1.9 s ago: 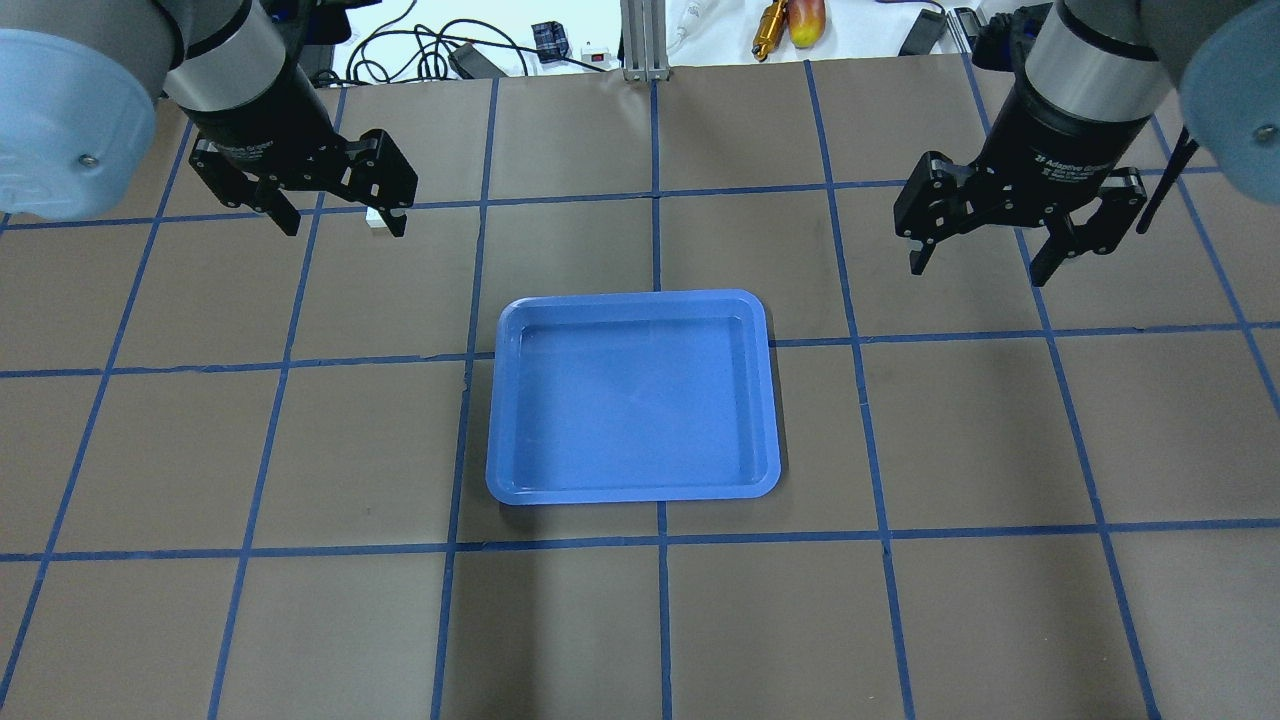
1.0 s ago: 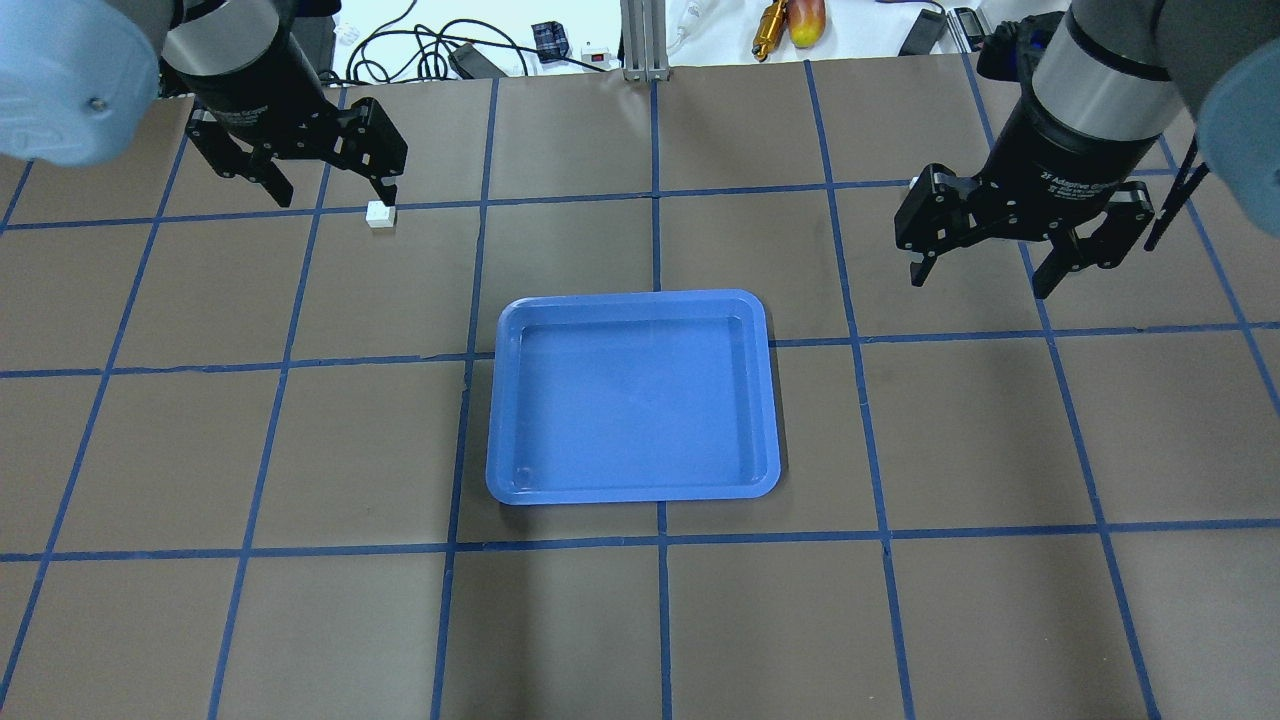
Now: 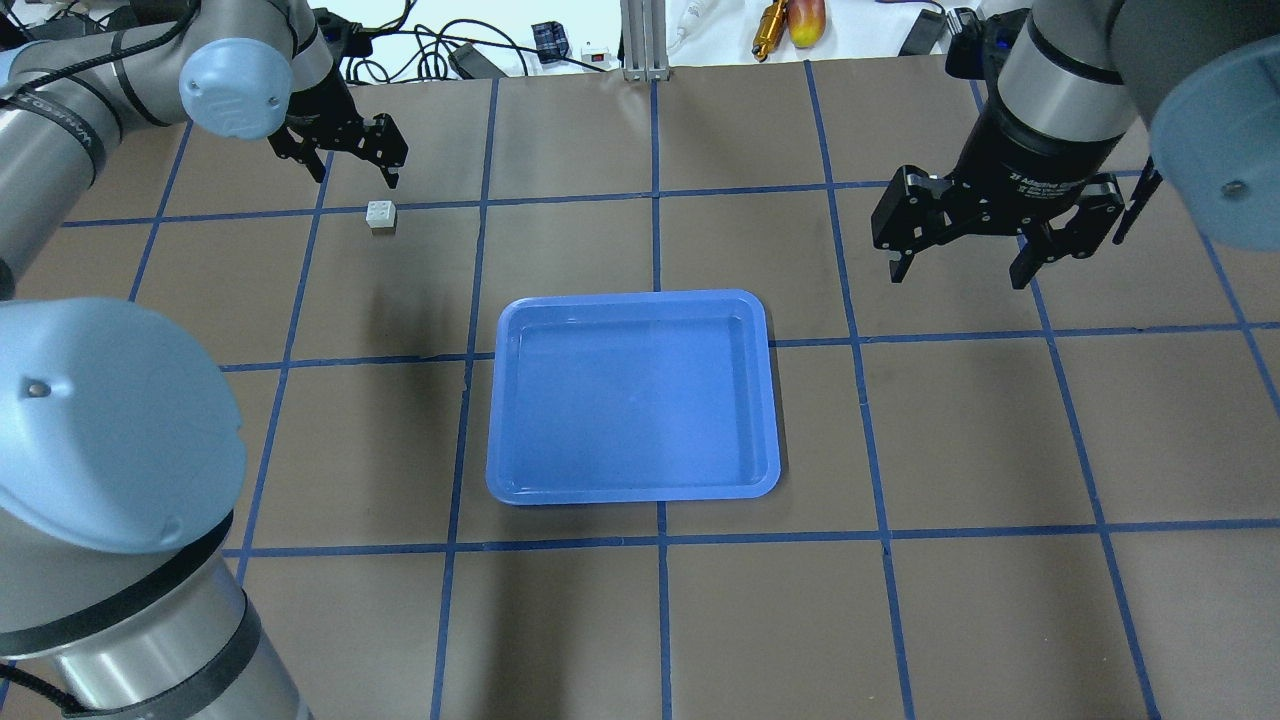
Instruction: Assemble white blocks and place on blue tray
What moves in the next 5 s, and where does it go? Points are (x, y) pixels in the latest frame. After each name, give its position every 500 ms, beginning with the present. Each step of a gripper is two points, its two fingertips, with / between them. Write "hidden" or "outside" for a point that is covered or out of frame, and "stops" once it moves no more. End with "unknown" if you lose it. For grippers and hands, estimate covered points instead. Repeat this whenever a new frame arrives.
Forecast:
small white block: (380, 214) (380, 214) (380, 214) (380, 214) (390, 213) (411, 212) (479, 256) (556, 310) (603, 348) (617, 371) (627, 391)
robot's left gripper: (325, 178)/(392, 183) (325, 199)/(386, 202) (348, 210)/(407, 209) (358, 216)/(409, 213) (378, 217)/(400, 215) (402, 217)/(426, 216) (475, 255)/(501, 256) (551, 316)/(578, 317) (600, 357)/(627, 357) (607, 389)/(633, 388) (618, 401)/(645, 399)
robot's right gripper: (899, 273)/(1009, 280) (921, 248)/(1015, 230) (1014, 248)/(1068, 204) (1063, 266)/(1082, 213) (1075, 263)/(1082, 212) (1051, 251)/(1058, 203) (1042, 221)/(1042, 170) (1029, 228)/(1024, 176) (1003, 219)/(995, 168) (984, 212)/(970, 160) (962, 211)/(949, 161)

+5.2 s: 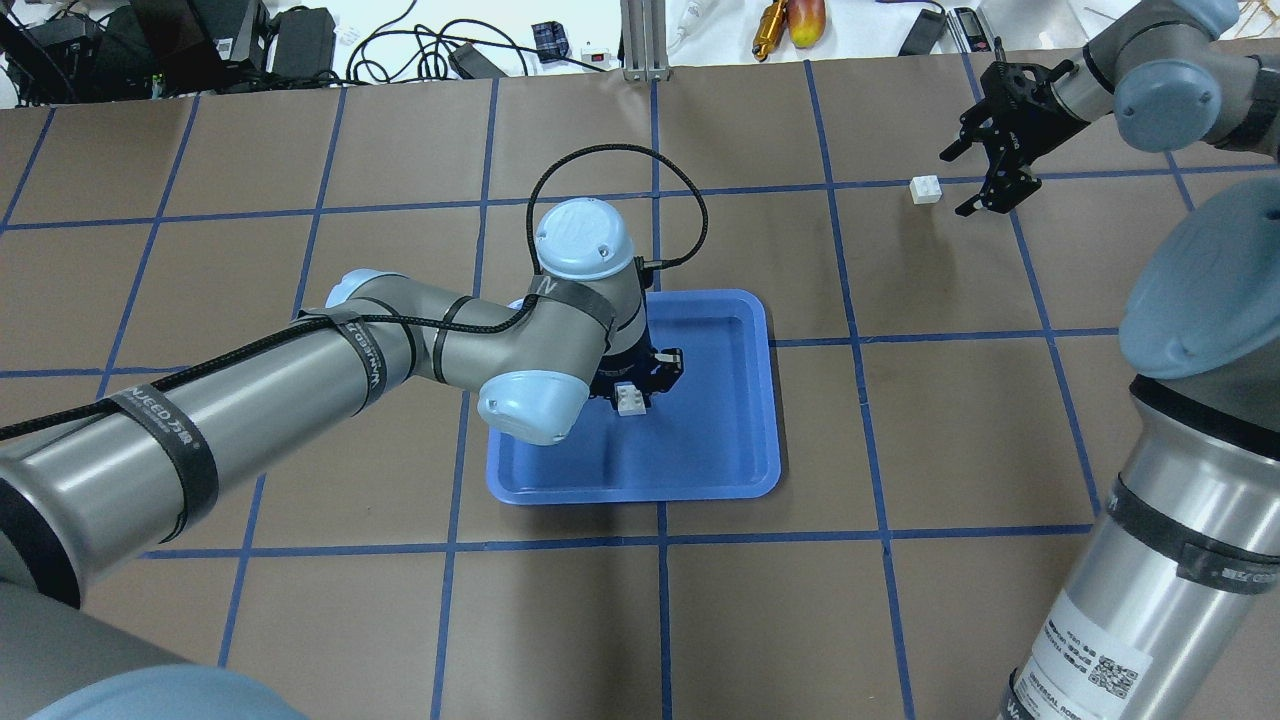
small white block: (924, 190) (924, 190) (924, 190) (925, 192) (926, 194) (906, 201) (849, 238) (791, 296) (733, 353) (701, 378) (684, 384)
robot's left gripper: (619, 403)/(646, 401) (607, 403)/(658, 398) (591, 384)/(656, 377) (537, 344)/(613, 338) (495, 325)/(575, 325) (482, 345)/(561, 345) (489, 355)/(563, 352) (512, 370)/(577, 359) (559, 383)/(577, 379) (590, 383)/(591, 383) (597, 381)/(597, 381)
robot's right gripper: (959, 211)/(945, 161) (950, 213)/(936, 164) (946, 214)/(932, 170) (938, 210)/(930, 182) (938, 206)/(932, 186) (928, 212)/(920, 194) (848, 250)/(842, 230) (776, 330)/(773, 306) (733, 386)/(729, 361) (703, 397)/(699, 372) (688, 401)/(685, 377)

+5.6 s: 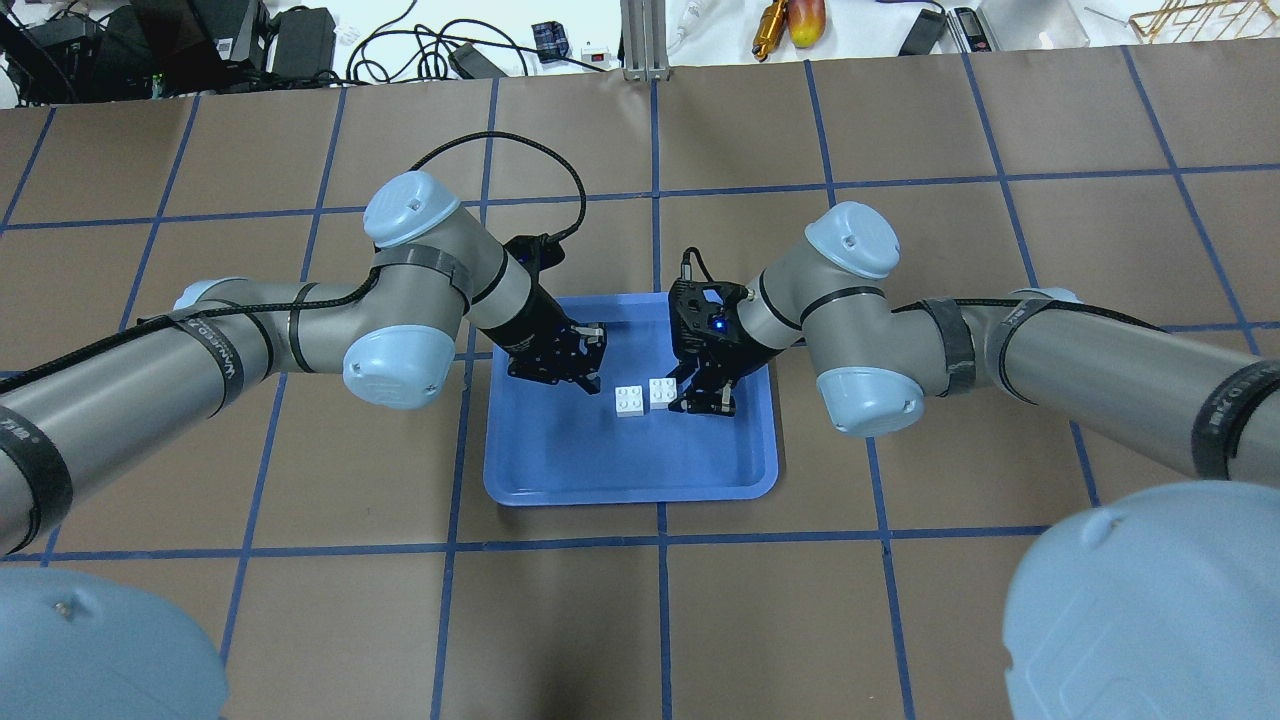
robot's left gripper: (597, 387)/(597, 387) (598, 391)/(599, 391) (599, 391)/(600, 391) (600, 392)/(600, 392) (600, 391)/(600, 391) (571, 374)/(572, 374) (515, 343)/(522, 342) (427, 289)/(469, 288) (341, 237)/(437, 242) (289, 216)/(387, 228) (270, 219)/(370, 227)
robot's right gripper: (674, 409)/(672, 385) (672, 411)/(670, 387) (667, 416)/(665, 392) (669, 421)/(666, 381) (697, 385)/(710, 324) (761, 301)/(816, 269) (868, 216)/(955, 217) (924, 204)/(1029, 215) (910, 224)/(1019, 239) (916, 221)/(1029, 235) (939, 221)/(1057, 232)

